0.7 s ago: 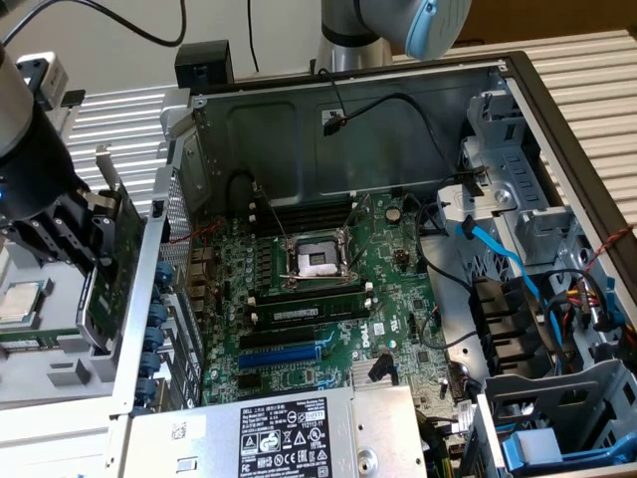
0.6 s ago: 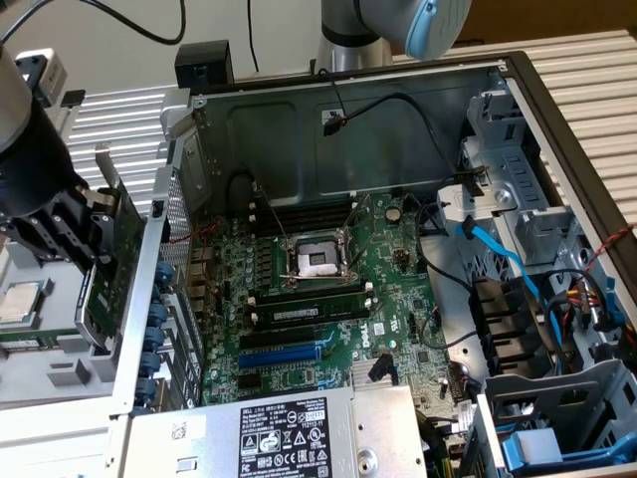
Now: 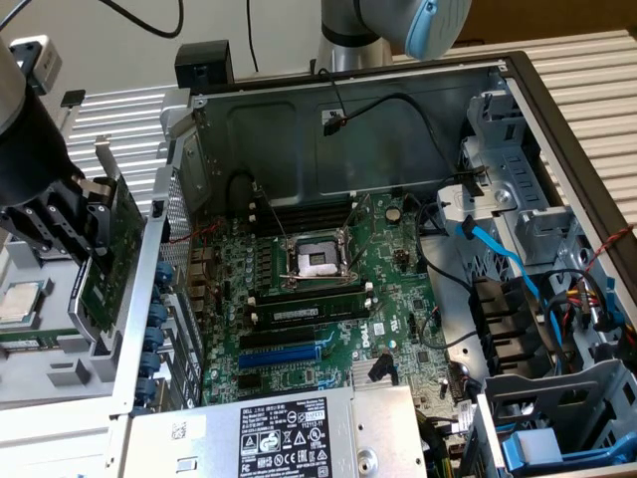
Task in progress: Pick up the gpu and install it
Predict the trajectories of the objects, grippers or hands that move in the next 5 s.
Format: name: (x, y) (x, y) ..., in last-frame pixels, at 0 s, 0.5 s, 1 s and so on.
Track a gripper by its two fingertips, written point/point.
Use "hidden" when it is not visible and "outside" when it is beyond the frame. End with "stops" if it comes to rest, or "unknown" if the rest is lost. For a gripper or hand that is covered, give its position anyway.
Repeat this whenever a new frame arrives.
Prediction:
green graphics card: (105, 253) (104, 250) (104, 249) (104, 248) (104, 248) (103, 247) (101, 245) (97, 240) (92, 234) (86, 223) (76, 204)
black robot gripper: (105, 270)/(91, 268) (103, 267)/(89, 265) (102, 266)/(88, 264) (102, 265)/(88, 263) (102, 265)/(88, 263) (102, 264)/(87, 262) (100, 262)/(85, 260) (96, 257)/(81, 255) (92, 251)/(77, 249) (86, 239)/(71, 237) (77, 220)/(61, 218)

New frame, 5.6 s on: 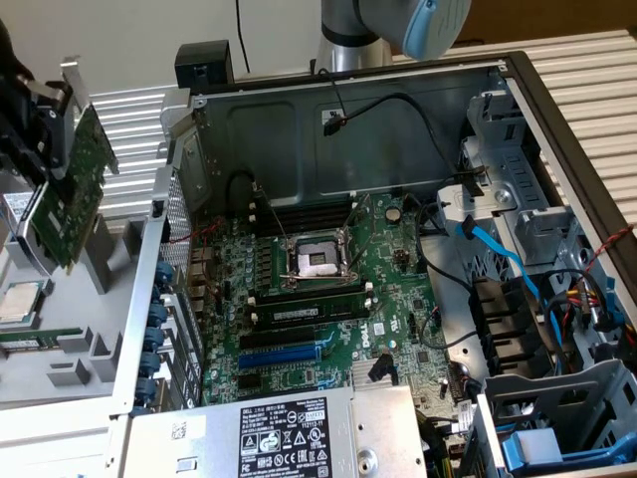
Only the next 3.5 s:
green graphics card: (65, 182) (58, 161) (53, 137) (49, 113) (51, 96) (55, 82) (58, 67) (61, 56)
black robot gripper: (66, 197)/(49, 195) (59, 174)/(41, 172) (54, 150)/(36, 148) (51, 123)/(32, 122) (54, 104)/(35, 103) (58, 88)/(39, 87) (62, 71)/(43, 71) (66, 58)/(46, 58)

